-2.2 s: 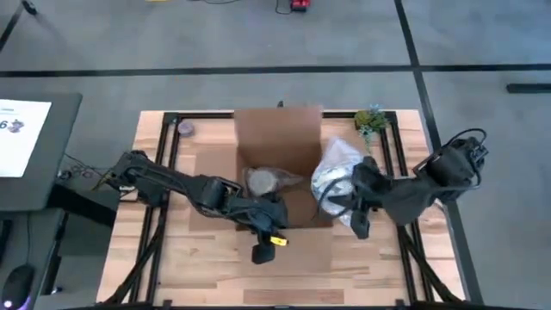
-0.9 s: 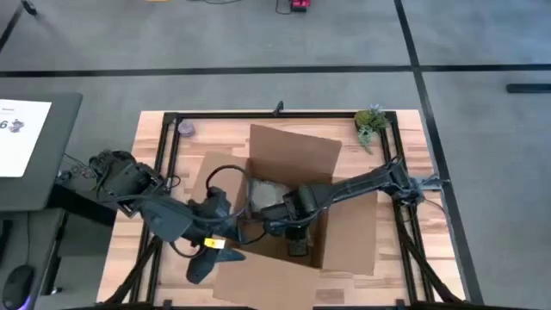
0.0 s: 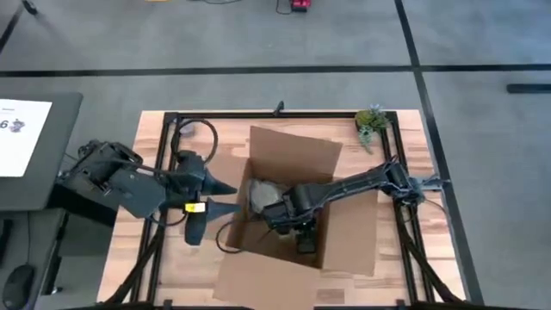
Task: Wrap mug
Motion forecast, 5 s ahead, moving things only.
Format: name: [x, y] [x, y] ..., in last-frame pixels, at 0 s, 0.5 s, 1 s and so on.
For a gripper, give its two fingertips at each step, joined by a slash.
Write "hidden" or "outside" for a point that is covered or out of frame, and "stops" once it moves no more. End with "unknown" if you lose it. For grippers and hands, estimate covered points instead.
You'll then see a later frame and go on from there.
left gripper: [238, 190]/[240, 208] [201, 217]/[201, 226] [174, 254]/[172, 258] [177, 259]/[177, 263] [197, 246]/[197, 250] [222, 235]/[222, 238] [247, 224]/[247, 226] [250, 225]/[250, 228] [251, 224]/[251, 227] [213, 235]/[213, 238] [207, 284]/[206, 287]
right gripper: [282, 220]/[282, 227] [314, 208]/[318, 232] [371, 236]/[376, 258] [383, 248]/[385, 258] [357, 236]/[357, 238] [326, 226]/[326, 228] [295, 216]/[295, 218] [284, 225]/[284, 227] [277, 211]/[277, 215] [275, 205]/[275, 208] [275, 205]/[275, 207]

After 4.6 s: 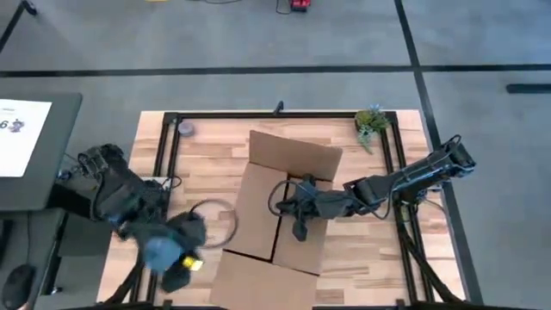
cardboard box: [280, 216] [280, 216] [280, 216] [282, 215] [288, 204] [291, 193] [295, 189] [297, 187] [297, 188] [299, 188] [302, 186]
left gripper: [203, 238]/[203, 241] [208, 295]/[207, 299] [212, 292]/[212, 296] [227, 279]/[227, 282] [242, 246]/[242, 250] [226, 209]/[226, 212] [234, 199]/[234, 202] [240, 194]/[240, 197] [244, 192]/[244, 195] [249, 183]/[249, 186] [255, 174]/[255, 177]
right gripper: [275, 204]/[275, 207] [275, 205]/[275, 208] [273, 205]/[273, 208] [274, 203]/[274, 206] [278, 201]/[278, 203] [284, 198]/[284, 201] [293, 186]/[293, 189] [322, 161]/[322, 164] [346, 145]/[346, 148] [319, 167]/[319, 170] [308, 178]/[308, 181]

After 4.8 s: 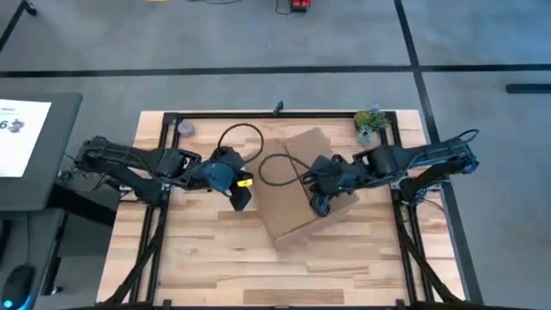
cardboard box: [301, 186] [304, 187] [306, 188] [308, 189] [295, 188] [276, 179] [265, 166] [265, 166] [268, 166] stops
left gripper: [253, 175]/[253, 177] [258, 173]/[258, 176] [262, 172]/[262, 175] [262, 171]/[262, 174] [242, 172]/[242, 174] [222, 173]/[222, 176] [211, 177]/[211, 179] [204, 184]/[204, 186] [213, 184]/[213, 187] [220, 182]/[220, 184] [218, 177]/[218, 180]
right gripper: [302, 178]/[302, 181] [318, 178]/[318, 181] [321, 177]/[321, 180] [297, 175]/[297, 178] [277, 177]/[277, 180] [257, 165]/[257, 167] [250, 149]/[250, 151] [252, 154]/[252, 156] stops

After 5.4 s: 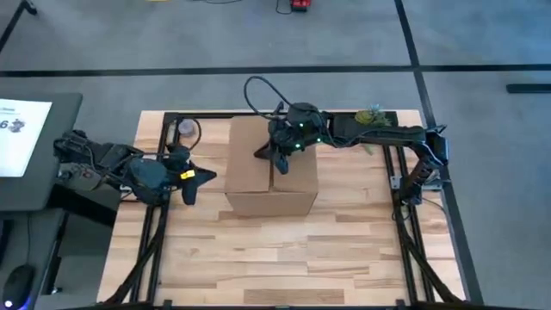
left gripper: [217, 173]/[217, 176] [217, 174]/[217, 176] [218, 172]/[218, 174] [218, 164]/[218, 167] [211, 159]/[211, 162] [202, 156]/[202, 158] [214, 153]/[214, 157] [231, 141]/[231, 144] [230, 135]/[230, 138] [229, 132]/[229, 135] [228, 131]/[228, 133]
right gripper: [254, 153]/[254, 156] [257, 155]/[257, 157] [260, 157]/[260, 159] [261, 156]/[261, 158] [279, 151]/[279, 154] [307, 146]/[307, 148] [341, 168]/[341, 171] [356, 168]/[356, 171] [346, 166]/[346, 168] [345, 172]/[345, 174] [347, 190]/[347, 193]

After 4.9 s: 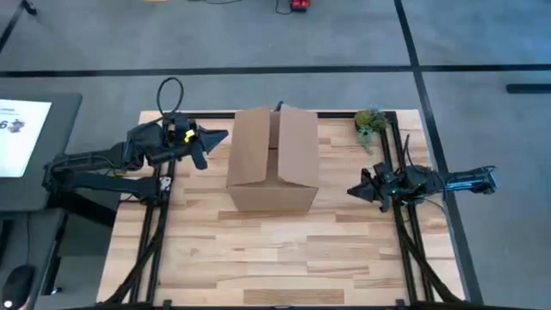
left gripper: [228, 131]/[228, 133] [228, 131]/[228, 134] [230, 136]/[230, 139] [229, 149]/[229, 152] [216, 157]/[216, 160] [210, 164]/[210, 167] [215, 170]/[215, 172] [215, 170]/[215, 172] [216, 171]/[216, 173] [217, 177]/[217, 179] [217, 177]/[217, 179]

